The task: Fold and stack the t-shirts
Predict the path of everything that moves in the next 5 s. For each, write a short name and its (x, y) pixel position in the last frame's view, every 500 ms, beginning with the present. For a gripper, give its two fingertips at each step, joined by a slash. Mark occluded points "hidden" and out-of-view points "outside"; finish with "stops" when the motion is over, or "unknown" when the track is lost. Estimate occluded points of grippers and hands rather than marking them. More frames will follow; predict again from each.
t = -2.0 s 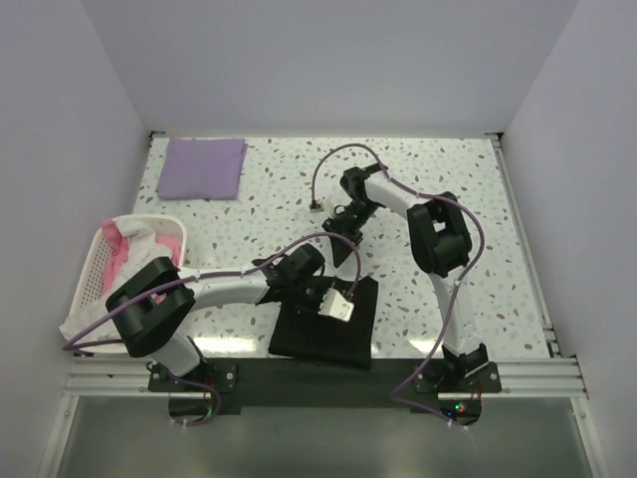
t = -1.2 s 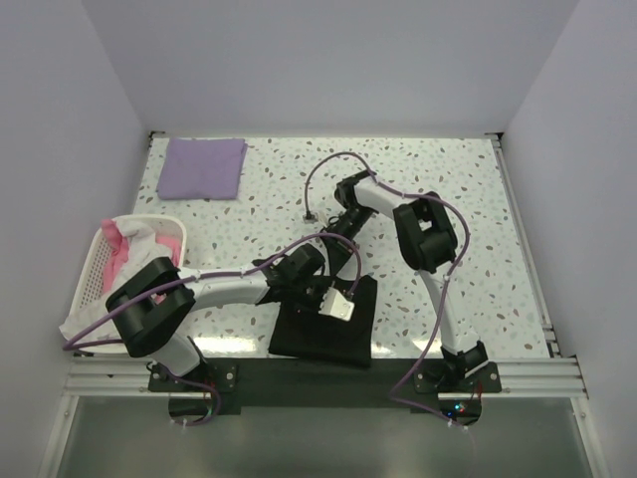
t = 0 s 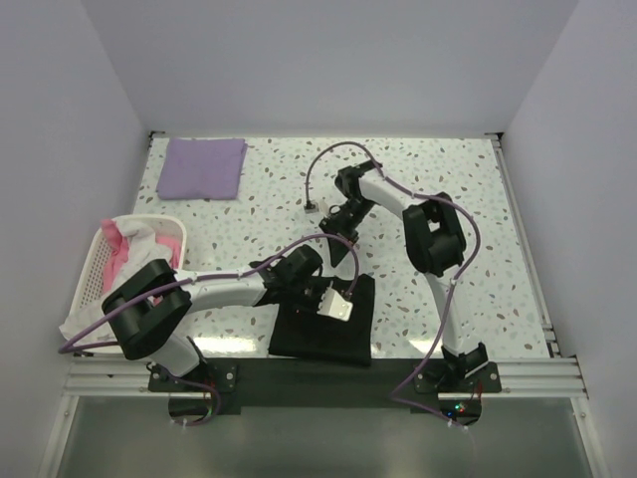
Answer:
robot's left gripper: (325, 304)/(325, 304) (325, 304)/(325, 304) (325, 304)/(325, 304) (324, 304)/(324, 304) (324, 304)/(324, 304) (324, 304)/(324, 304) (324, 304)/(324, 304) (329, 294)/(329, 294) (331, 279)/(331, 279) (332, 270)/(332, 270) (325, 267)/(323, 282)
robot's right gripper: (333, 266)/(333, 266) (335, 288)/(335, 288) (333, 284)/(333, 284) (332, 283)/(333, 283) (332, 289)/(332, 289) (331, 289)/(331, 289) (334, 297)/(334, 297) (335, 298)/(335, 298) (337, 301)/(337, 301) (337, 301)/(337, 301) (336, 293)/(336, 292)

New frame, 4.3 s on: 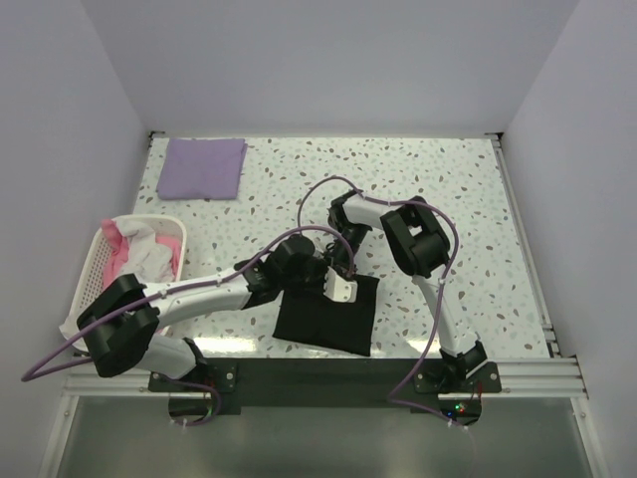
black folded t-shirt: (327, 310) (327, 309) (327, 307) (327, 307) (327, 307) (327, 307) (327, 307) (327, 304) (327, 300) (327, 295) (327, 292)
robot's left gripper: (335, 269)/(335, 269) (328, 268)/(327, 273) (317, 278)/(315, 297) (289, 262)/(292, 278) (293, 252)/(295, 263) (295, 258)/(297, 267) (299, 264)/(299, 265) (294, 259)/(294, 259) (282, 261)/(282, 261) (284, 255)/(284, 255) (286, 252)/(286, 252)
robot's right gripper: (337, 301)/(337, 301) (337, 300)/(337, 300) (334, 277)/(335, 274) (353, 231)/(360, 213) (365, 272)/(372, 259) (363, 279)/(368, 268) (364, 278)/(366, 274) (367, 274)/(367, 274) (371, 271)/(371, 271) (369, 262)/(370, 262) (373, 263)/(373, 263)

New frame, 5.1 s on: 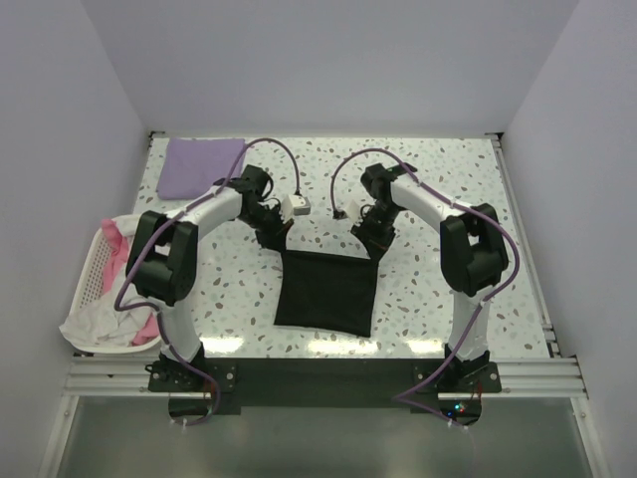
black folded t-shirt: (327, 292) (329, 287) (334, 269) (339, 265) (339, 265) (338, 266) (337, 267) (331, 270) (330, 268) (332, 256) (332, 255)
robot's left gripper: (285, 251)/(285, 251) (288, 249)/(288, 249) (290, 236)/(291, 237) (284, 207)/(294, 223) (323, 295)/(326, 301) (323, 304)/(327, 305) (316, 302)/(318, 301) (311, 274)/(314, 278) (307, 242)/(312, 243) (298, 226)/(305, 228) (251, 199)/(268, 206)
robot's right gripper: (375, 263)/(375, 262) (380, 260)/(380, 260) (380, 242)/(380, 242) (369, 225)/(383, 212) (339, 279)/(345, 281) (342, 292)/(347, 295) (356, 295)/(359, 297) (357, 258)/(361, 258) (362, 242)/(366, 244) (365, 218)/(370, 219) (342, 218)/(356, 206)

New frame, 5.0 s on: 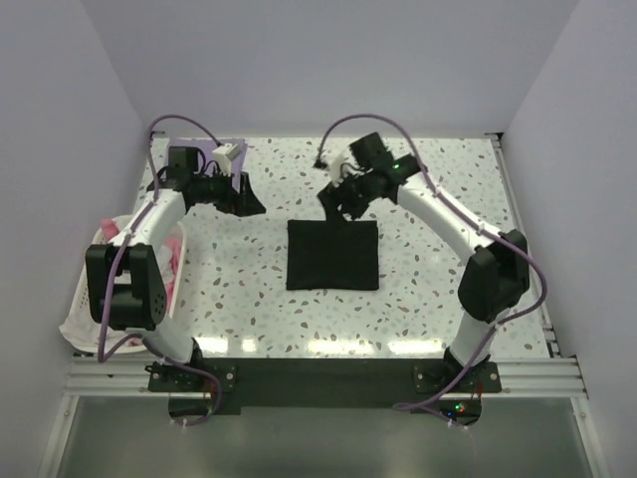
black folded t-shirt: (332, 255) (332, 255) (333, 255) (334, 254) (338, 248) (338, 248) (337, 246) (336, 246) (336, 246) (318, 226) (290, 193)
robot's left gripper: (247, 203)/(265, 209) (221, 212)/(243, 214) (220, 216)/(241, 217) (223, 226)/(243, 225) (230, 234)/(249, 228) (260, 236)/(276, 226) (284, 244)/(300, 231) (299, 247)/(314, 232) (311, 246)/(317, 238) (308, 221)/(308, 221) (277, 173)/(278, 173)
robot's right gripper: (328, 229)/(341, 213) (294, 297)/(299, 275) (289, 295)/(291, 285) (292, 287)/(292, 286) (299, 269)/(299, 269) (298, 271)/(298, 270) (298, 265)/(298, 264) (298, 264)/(298, 263) (296, 263)/(296, 263) (290, 267)/(303, 241) (331, 232)/(354, 209)

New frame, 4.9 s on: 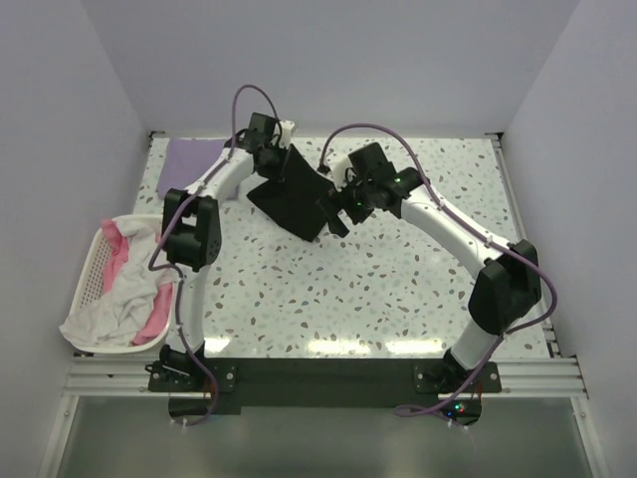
black folded t-shirt: (295, 196) (266, 180) (238, 163) (227, 154) (218, 152) (209, 158) (205, 160) (201, 162) stops
robot's left gripper: (283, 179)/(283, 179) (248, 153)/(249, 153) (225, 144)/(226, 144) (218, 129)/(218, 129) (205, 132)/(205, 132) (190, 138)/(190, 138) (178, 135)/(195, 145) (145, 114)/(178, 129) (180, 129)/(192, 134) (192, 153)/(209, 160) (200, 154)/(214, 161)
robot's right gripper: (330, 231)/(352, 208) (334, 239)/(356, 216) (334, 239)/(356, 216) (334, 239)/(356, 216) (335, 240)/(356, 217) (336, 244)/(358, 221) (336, 244)/(357, 221) (341, 237)/(363, 216) (356, 237)/(381, 216) (352, 245)/(376, 225) (352, 246)/(375, 226)

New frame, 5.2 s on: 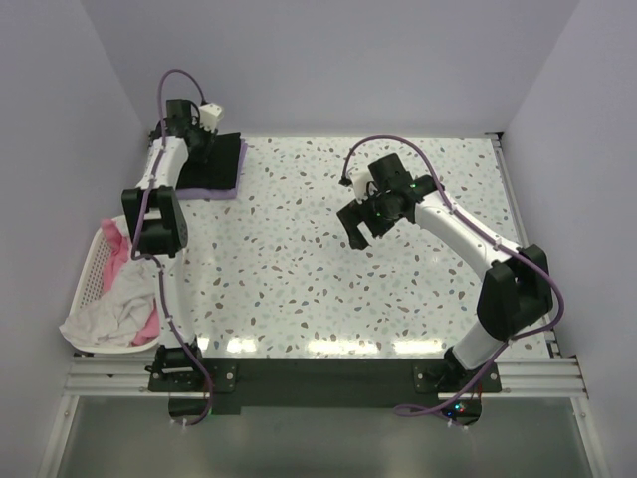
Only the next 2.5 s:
robot's left gripper: (201, 153)/(207, 157) (193, 142)/(193, 142) (164, 119)/(178, 127) (142, 116)/(174, 130) (214, 143)/(242, 158) (237, 206)/(262, 220)
robot's right gripper: (352, 246)/(375, 226) (352, 247)/(375, 228) (352, 247)/(375, 228) (352, 247)/(375, 228) (379, 229)/(406, 215) (399, 254)/(427, 247)

